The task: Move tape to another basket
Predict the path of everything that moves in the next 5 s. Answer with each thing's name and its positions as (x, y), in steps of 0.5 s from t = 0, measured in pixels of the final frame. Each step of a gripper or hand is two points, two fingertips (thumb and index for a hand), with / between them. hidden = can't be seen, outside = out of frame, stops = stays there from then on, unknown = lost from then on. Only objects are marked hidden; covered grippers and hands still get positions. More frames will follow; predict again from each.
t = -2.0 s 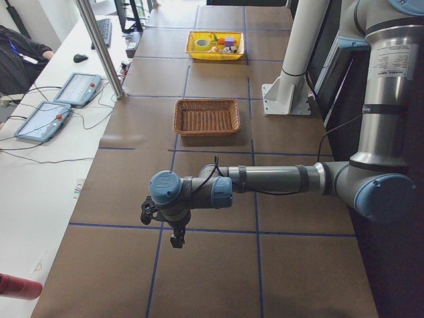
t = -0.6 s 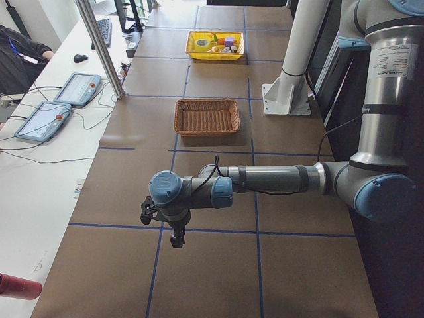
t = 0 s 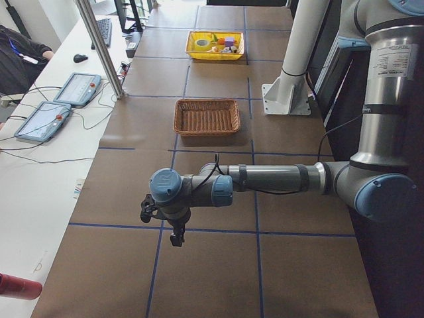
robot's left gripper: (182, 240)/(187, 216) (182, 238)/(187, 214) (182, 238)/(187, 214) (182, 238)/(187, 214) (182, 238)/(187, 214) (184, 239)/(189, 215) (183, 237)/(188, 213) (183, 236)/(188, 212) (183, 235)/(188, 211) (182, 230)/(187, 206) (176, 216)/(183, 193)
robot's right gripper: (213, 6)/(212, 1) (203, 9)/(200, 4) (203, 22)/(203, 17) (204, 34)/(203, 29) (205, 42)/(205, 36) (205, 46)/(204, 40) (205, 47)/(204, 41) (205, 48)/(205, 42) (205, 47)/(205, 45) (202, 43)/(202, 42) (199, 39)/(200, 38)

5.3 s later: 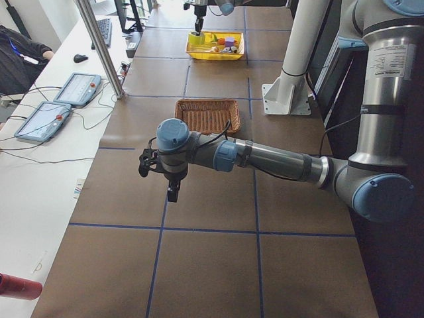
yellow tape roll: (197, 38) (200, 40) (204, 41) (214, 38) (227, 34) (235, 35) (243, 36) (246, 37) (246, 37) (246, 39) (246, 41)
hand on the left: outside outside outside outside outside outside outside outside (6, 2)/(10, 1) (11, 11)/(16, 12) (16, 20)/(22, 22)
robot's left gripper: (175, 202)/(180, 179) (180, 169)/(180, 148) (196, 138)/(191, 118) (209, 109)/(200, 91) (218, 74)/(206, 59) (234, 51)/(222, 38) (241, 46)/(229, 33) (244, 43)/(232, 31) stops
robot's right gripper: (200, 40)/(201, 39) (204, 45)/(205, 45) (209, 48)/(210, 49) (219, 49)/(220, 50) (232, 44)/(233, 47) (243, 46)/(244, 48) (248, 47)/(250, 50) (251, 48)/(252, 50) (251, 49)/(252, 52) (252, 50)/(254, 53) (251, 54)/(252, 56)

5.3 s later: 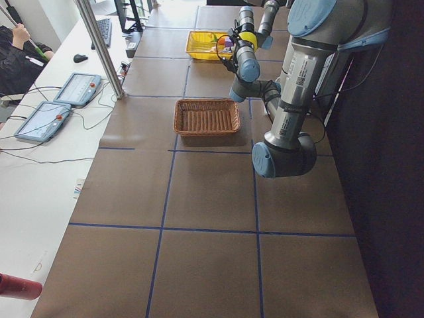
yellow tape roll: (246, 42) (244, 42) (245, 43) (248, 44) (241, 52) (227, 70) (220, 88) (216, 100) (212, 111) (210, 116) (208, 119)
hand on the right: (52, 54)/(53, 58) (52, 53)/(53, 57) (51, 51)/(54, 55) (51, 49)/(55, 52) (49, 43)/(55, 49) (38, 40)/(44, 42) (28, 30)/(35, 32) (23, 23)/(28, 21) (17, 15)/(21, 10) stops
hand on the left: (19, 25)/(25, 27) (28, 29)/(34, 30) (32, 32)/(38, 33) (32, 35)/(40, 37) (37, 40)/(43, 42) (43, 50)/(49, 52) (45, 58)/(51, 58) (45, 60)/(49, 60) (45, 62)/(48, 63) stops
robot's left gripper: (245, 42)/(233, 30) (245, 42)/(234, 31) (239, 37)/(239, 37) (240, 38)/(240, 38) (232, 47)/(232, 47) (222, 63)/(222, 63) (218, 82)/(218, 82) (214, 95)/(214, 95) (211, 107)/(211, 107) (211, 113)/(211, 112) (210, 114)/(210, 103)
robot's right gripper: (251, 54)/(252, 56) (251, 53)/(252, 56) (248, 51)/(251, 57) (246, 46)/(252, 59) (244, 46)/(250, 59) (228, 51)/(231, 61) (210, 58)/(212, 61) (203, 60)/(205, 57) (200, 50)/(199, 45) (201, 43)/(199, 38) (201, 39)/(200, 34)

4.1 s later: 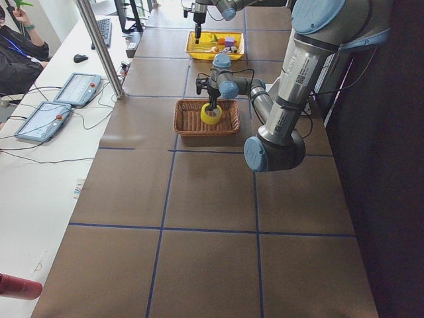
robot's left gripper: (211, 109)/(211, 109) (211, 114)/(211, 110) (209, 113)/(210, 101) (204, 116)/(207, 103) (194, 146)/(199, 130) (192, 181)/(197, 161) (192, 200)/(197, 178) (192, 213)/(196, 190) (192, 229)/(197, 205) (196, 234)/(200, 210) (201, 240)/(203, 215)
robot's right gripper: (200, 47)/(199, 42) (201, 43)/(200, 37) (202, 38)/(200, 32) (204, 24)/(201, 19) (211, 9)/(209, 5) (216, 7)/(216, 3) stops

